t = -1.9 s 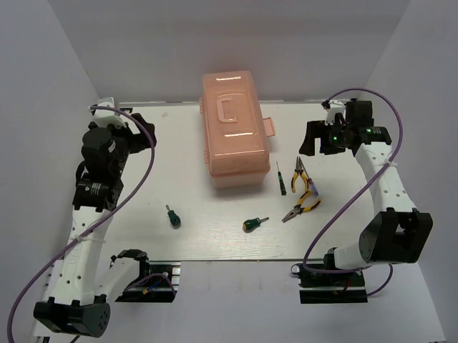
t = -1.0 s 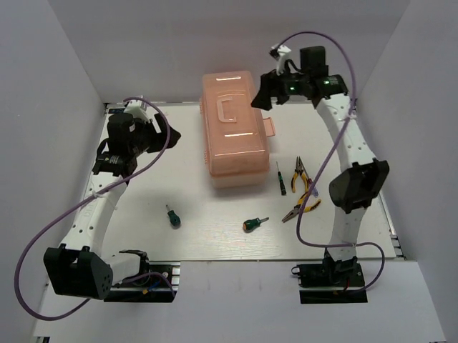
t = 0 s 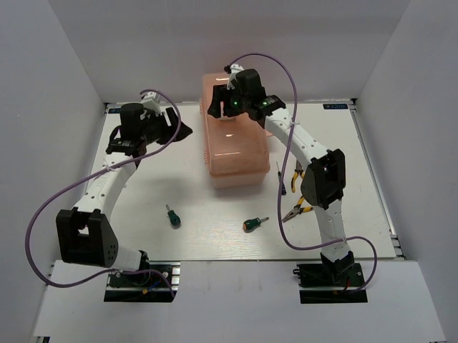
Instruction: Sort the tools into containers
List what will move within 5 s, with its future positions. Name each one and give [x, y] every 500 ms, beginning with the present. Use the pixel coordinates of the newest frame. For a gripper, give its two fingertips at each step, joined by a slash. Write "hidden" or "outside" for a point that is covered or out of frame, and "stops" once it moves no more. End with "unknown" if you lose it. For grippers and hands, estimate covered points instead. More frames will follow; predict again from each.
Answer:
pink plastic toolbox: [235, 129] [235, 129] [235, 129] [235, 129] [235, 129] [230, 127] [230, 127] [231, 127] [235, 127] [232, 129] [222, 136]
robot's left gripper: [179, 133]/[191, 130] [193, 123]/[203, 122] [210, 114]/[220, 115] [222, 113]/[233, 114] [222, 110]/[229, 110] [227, 104]/[229, 103] [228, 104]/[230, 104] [229, 104]/[231, 104] [209, 97]/[210, 96] [176, 122]/[180, 119] [135, 113]/[146, 101]
robot's right gripper: [209, 112]/[223, 110] [211, 108]/[223, 109] [213, 104]/[223, 107] [215, 101]/[224, 105] [234, 91]/[248, 93] [274, 107]/[287, 110] [263, 133]/[272, 139] [268, 135]/[269, 135] [282, 130]/[283, 131] [288, 129]/[289, 130] [290, 125]/[297, 133]

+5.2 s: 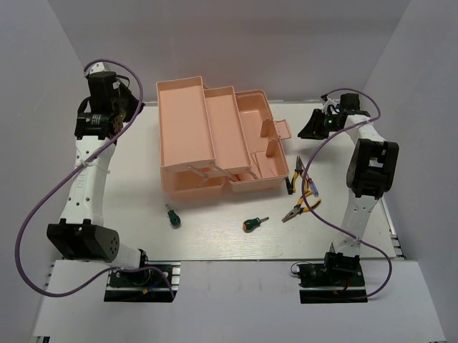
blue-handled screwdriver: [311, 183] [311, 183] [312, 182] [312, 171] [283, 135] [270, 153] hidden hidden hidden [266, 158] [266, 158]
robot's left gripper: [141, 104]/[141, 104] [184, 122]/[198, 122] [222, 154]/[233, 160] [243, 188]/[245, 189] [247, 191]/[256, 200] [265, 195]/[266, 196] [276, 189]/[281, 195] [275, 181]/[281, 186] [263, 183]/[270, 189] [256, 188]/[264, 193] [245, 200]/[252, 206]
robot's right gripper: [299, 136]/[301, 137] [309, 175]/[315, 173] [312, 186]/[314, 185] [317, 169]/[319, 169] [278, 141]/[280, 140] [275, 143]/[279, 142] [301, 183]/[301, 183] [287, 192]/[292, 193] [286, 190]/[293, 191] [288, 183]/[292, 184] [293, 182]/[296, 183]

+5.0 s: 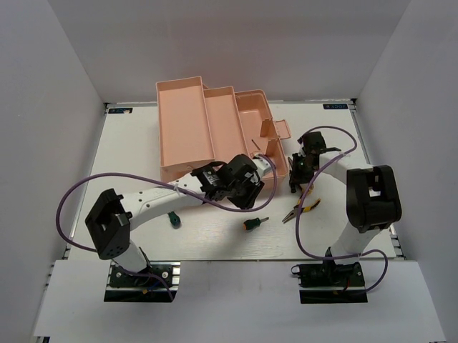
thin black-green screwdriver: [292, 180] [297, 179] [295, 174] [290, 149] [261, 166] stops
stubby green screwdriver with orange cap: [254, 224] [254, 224] [254, 224] [254, 224] hidden hidden hidden hidden [223, 146] stops
robot's left gripper: [245, 199]/[252, 205] [242, 204]/[249, 211] [243, 208]/[251, 217] [242, 216]/[250, 227] [243, 218]/[251, 229] [259, 208]/[264, 216] [251, 150]/[260, 156] [225, 143]/[233, 148] [228, 125]/[232, 126] [153, 190]/[166, 184] [160, 224]/[179, 216]
robot's right gripper: [293, 182]/[295, 183] [299, 183]/[301, 183] [296, 170]/[298, 171] [290, 149]/[292, 149] [268, 148]/[277, 148] [288, 148]/[288, 148] [308, 157]/[308, 157] [292, 163]/[297, 162] [286, 166]/[295, 161] [290, 164]/[295, 163] [290, 167]/[298, 164]

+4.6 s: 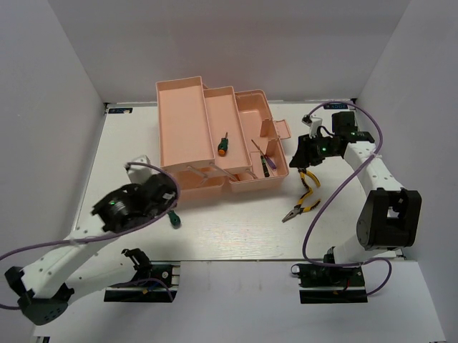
stubby green screwdriver: [174, 217] hidden hidden hidden hidden hidden hidden hidden [240, 153] hidden [240, 153]
yellow-handled pliers: [306, 174] [306, 174] [306, 174] [306, 174] [306, 174] [306, 174] [306, 174] [306, 174] [306, 172] [298, 153] [263, 97]
robot's left gripper: [154, 203]/[170, 196] [161, 225]/[180, 217] [166, 222]/[183, 215] [169, 220]/[178, 217] [188, 209]/[197, 210] [228, 195]/[234, 201] [232, 145]/[240, 149] [225, 135]/[242, 142] [258, 143]/[262, 145] [267, 188]/[271, 192] [252, 190]/[258, 197]
robot's right gripper: [290, 165]/[296, 163] [290, 167]/[298, 165] [291, 168]/[299, 165] [291, 168]/[299, 165] [300, 171]/[302, 170] [301, 168]/[306, 167] [306, 168]/[315, 167] [306, 168]/[316, 166] [310, 179]/[317, 176] [321, 157]/[321, 157] [274, 97]/[274, 96]

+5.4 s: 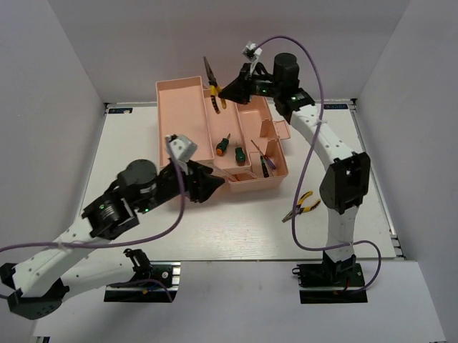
yellow-handled pliers: [215, 86] [190, 129] [179, 147] stops
yellow-handled pliers: [302, 207] [302, 207] [302, 207] [302, 207] [302, 207] [302, 207] [300, 208] [290, 190] [275, 139] hidden hidden
robot's left gripper: [215, 169]/[225, 178] [215, 171]/[228, 180] [256, 179]/[256, 179] [290, 181]/[297, 190] [298, 191]/[303, 197] [303, 195]/[308, 201] [298, 199]/[300, 200] [297, 206]/[297, 206] [285, 144]/[286, 145] [194, 102]/[195, 102] [177, 108]/[193, 106]
robot's right gripper: [218, 93]/[219, 93] [183, 121]/[185, 115] [242, 93]/[242, 93] [324, 172]/[327, 172] [325, 187]/[326, 187] [321, 189]/[322, 189] [320, 189]/[321, 189] [323, 187]/[333, 188] [333, 184]/[333, 184] [308, 173]/[309, 173] [299, 156]/[306, 155]

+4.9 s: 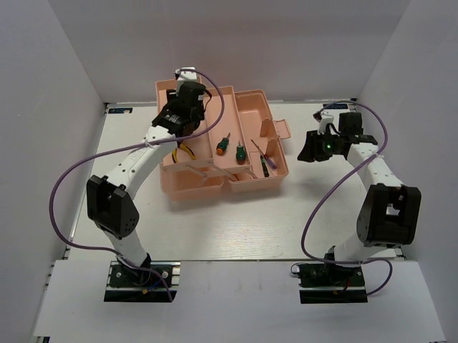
stubby green screwdriver with orange cap: [223, 146] [223, 146] [223, 146] [223, 146] [223, 146] [225, 144] [231, 141] [235, 139] [231, 139] [228, 144] [227, 146]
stubby green screwdriver: [240, 153] [240, 153] [240, 153] [240, 153] [240, 153] [242, 152] [247, 150] [250, 149] [245, 150] [235, 151] [233, 152]
yellow-handled pliers: [179, 147] [179, 147] [179, 147] [179, 147] [179, 147] [181, 145] [191, 138] [198, 135] [191, 136] [177, 140] [174, 142]
yellow-handled pliers: hidden [187, 126] [187, 126] [187, 126] [187, 126] [189, 123] [201, 117] [207, 115] [201, 116] [188, 119] [185, 119]
robot's left gripper: [177, 110]/[193, 109] [115, 106]/[119, 103] [138, 149]/[146, 140] [156, 150]/[164, 144] [160, 149]/[161, 148] [160, 145]/[162, 145] [162, 134]/[163, 133] [163, 127]/[165, 126] [174, 107]/[174, 107] [166, 107]/[166, 107] [141, 137]/[142, 137]
robot's right gripper: [298, 158]/[305, 157] [287, 145]/[293, 144] [281, 145]/[289, 144] [278, 145]/[285, 144] [277, 147]/[285, 146] [276, 144]/[286, 143] [277, 143]/[288, 141] [281, 152]/[281, 151] stops

